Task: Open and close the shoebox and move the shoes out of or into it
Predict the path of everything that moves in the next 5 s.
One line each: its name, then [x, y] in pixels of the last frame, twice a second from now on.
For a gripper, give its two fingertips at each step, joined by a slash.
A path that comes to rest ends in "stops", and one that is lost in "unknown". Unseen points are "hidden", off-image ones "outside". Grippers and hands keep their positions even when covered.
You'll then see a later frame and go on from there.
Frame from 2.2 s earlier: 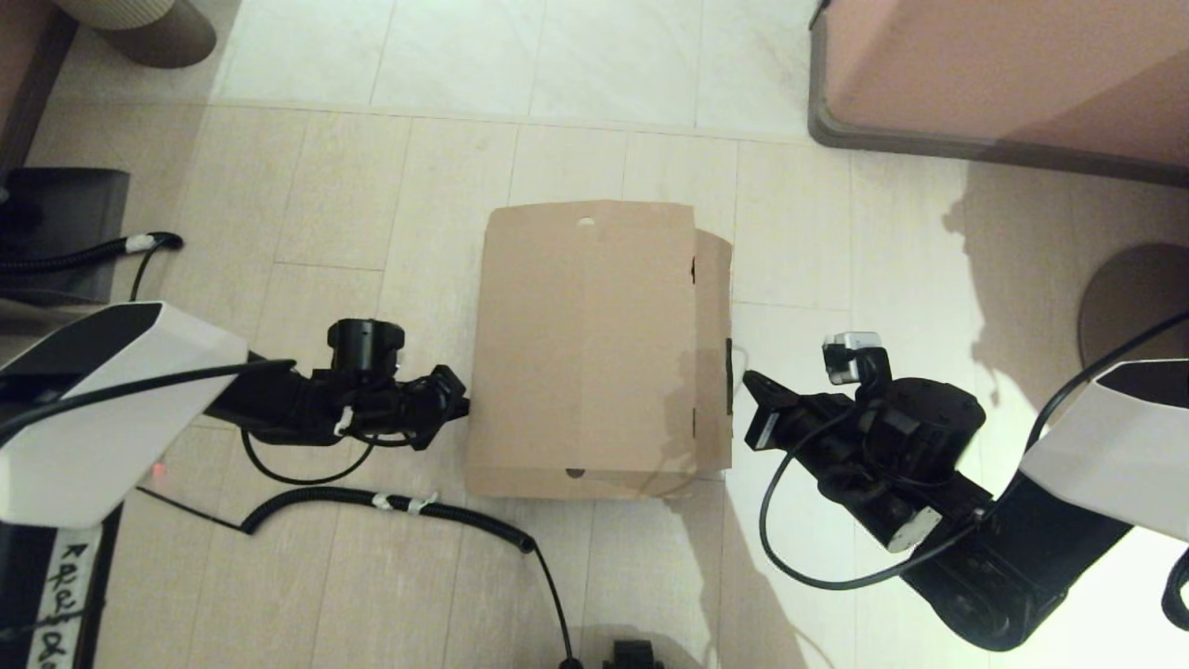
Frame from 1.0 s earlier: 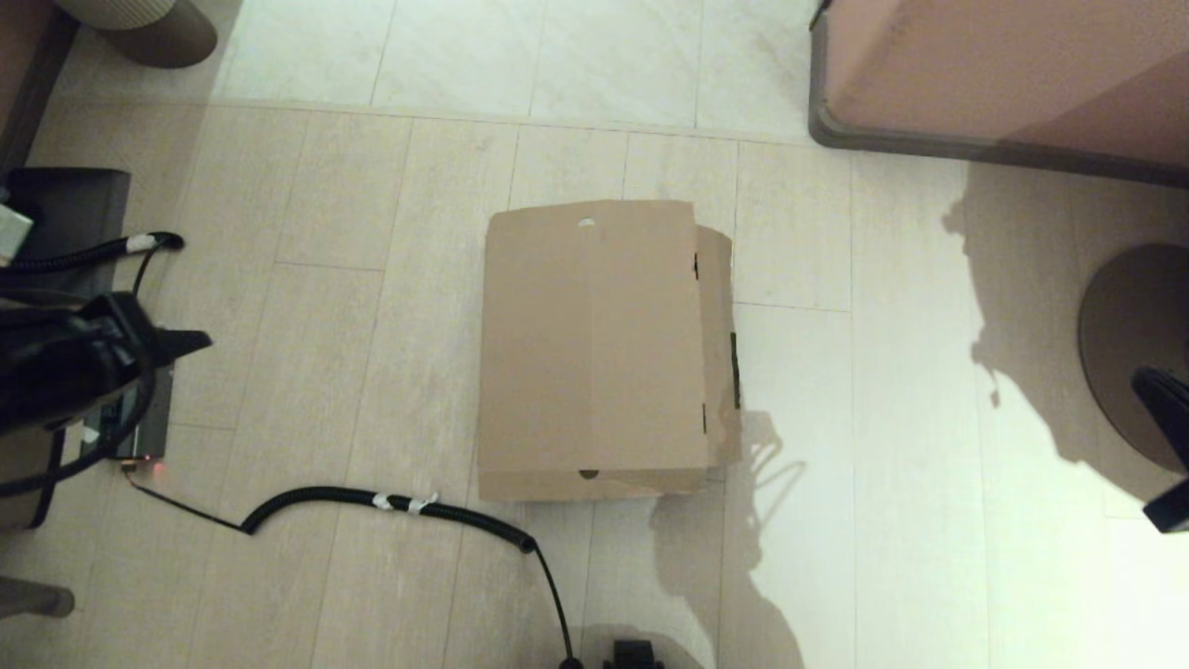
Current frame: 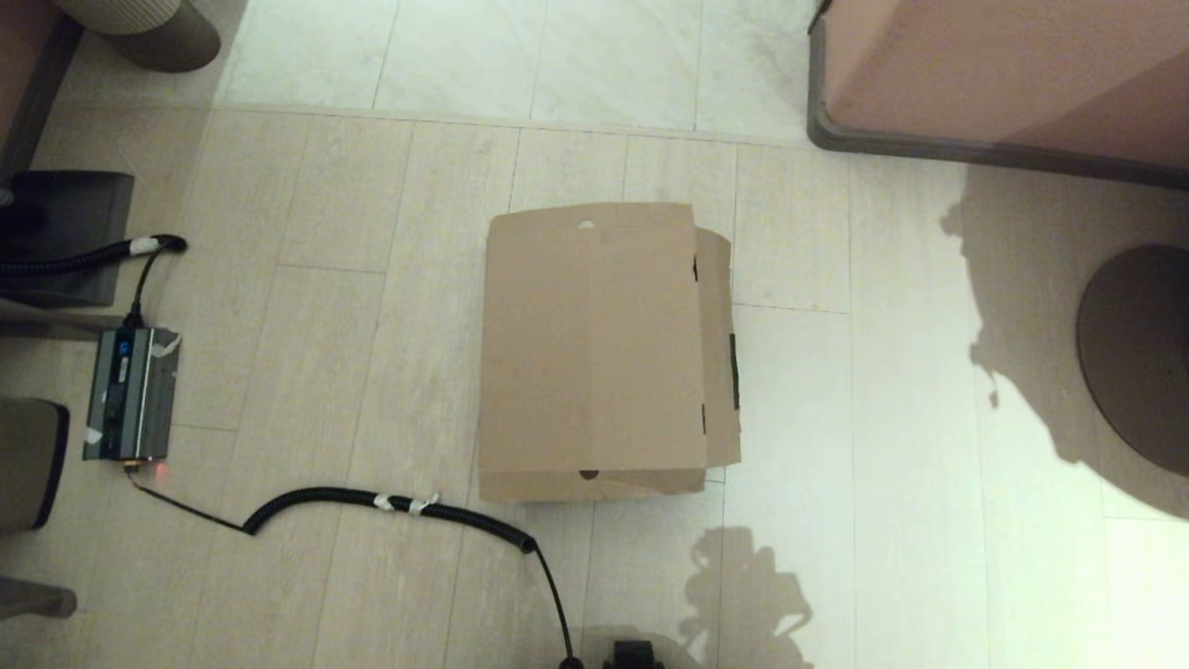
robot's left gripper: outside outside outside outside outside [201, 481]/[204, 480] [283, 431]/[285, 429] [267, 451]/[268, 449] [257, 479]/[259, 477] [251, 498]/[253, 496] [248, 509]/[250, 507]
robot's right gripper: outside outside outside outside outside [1032, 417]/[1034, 419] [855, 377]/[857, 378] [767, 394]/[769, 394] [750, 388]/[751, 389] [756, 393]/[758, 394] [760, 373]/[762, 374]

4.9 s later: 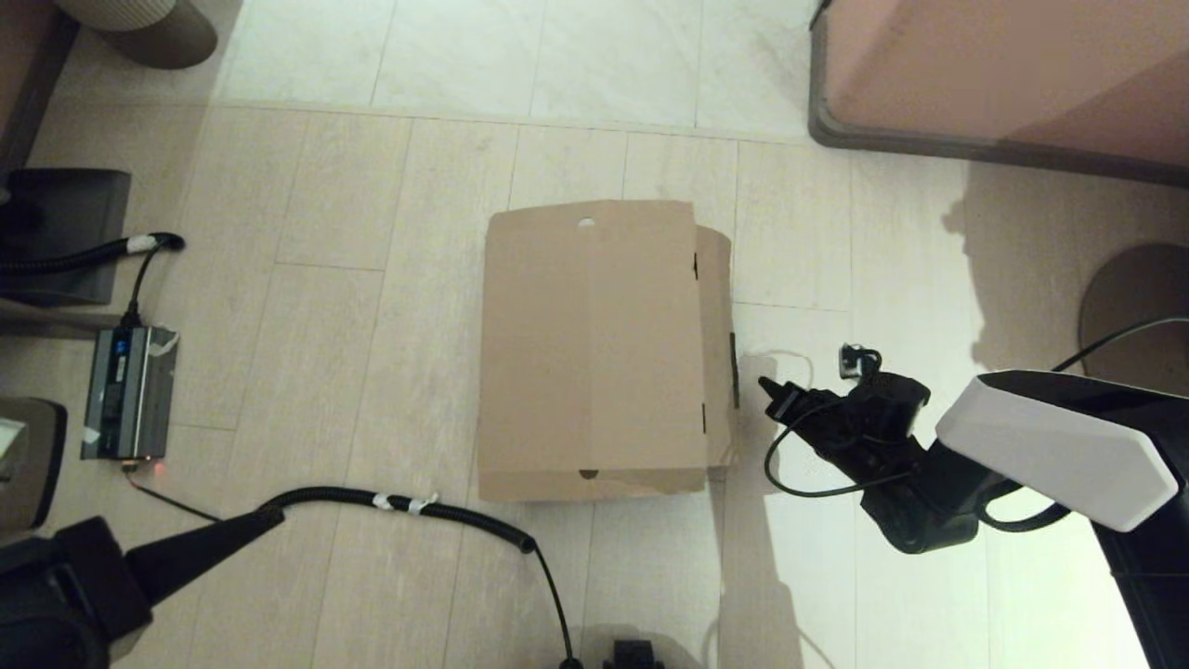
brown cardboard shoebox: [606, 351] [606, 351] [606, 351] [607, 351] [610, 349] [613, 348] [617, 343] [615, 333] [605, 321] [592, 310] [572, 307]
robot's left gripper: [249, 506]/[251, 504] [246, 519]/[248, 517] [243, 507]/[244, 505] [246, 514]/[247, 512] [245, 515]/[247, 513] [237, 517]/[238, 515] [235, 504]/[236, 503] [253, 456]/[254, 454] [347, 460]/[349, 459] [392, 476]/[394, 475] [406, 483]/[407, 482]
robot's right gripper: [763, 380]/[764, 380] [754, 359]/[767, 369] [733, 352]/[755, 371] [715, 353]/[731, 383] [724, 331]/[732, 370] [741, 303]/[738, 351] [763, 255]/[748, 314] [748, 191]/[721, 263] [716, 127]/[675, 217] [677, 56]/[618, 173] [577, 48]/[526, 168]

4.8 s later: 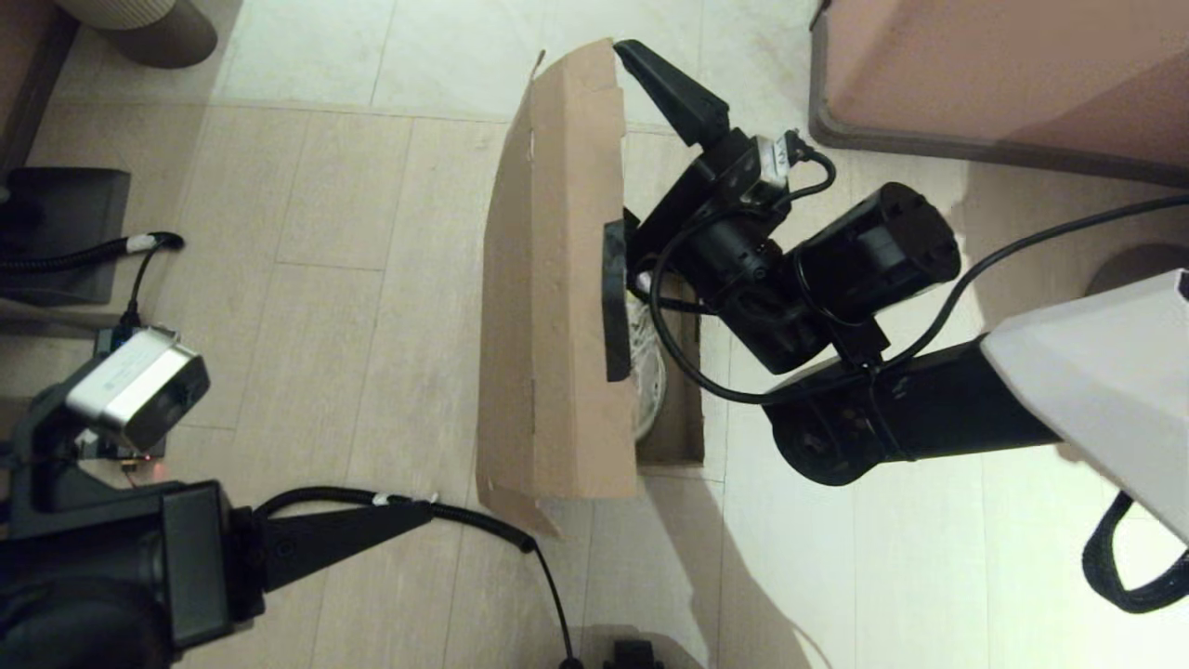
brown cardboard shoebox: [583, 305] [555, 311] [524, 315] [477, 322] [453, 330] [485, 357] stops
robot's left gripper: [402, 486]/[403, 485] [384, 428]/[386, 428] [377, 382]/[379, 384] [417, 435]/[419, 439] [345, 402]/[348, 405] [266, 376]/[270, 377] [212, 404]/[215, 403] [168, 442]/[171, 440] [122, 624]/[126, 623] outside outside
robot's right gripper: [624, 45]/[568, 167] [490, 78]/[451, 195] [411, 149]/[390, 251] [343, 189]/[336, 285] [361, 214]/[365, 295] [573, 177]/[564, 247] [804, 195]/[828, 222] [1055, 93]/[1078, 137] [1160, 409]/[1183, 426] outside/[1162, 666] outside

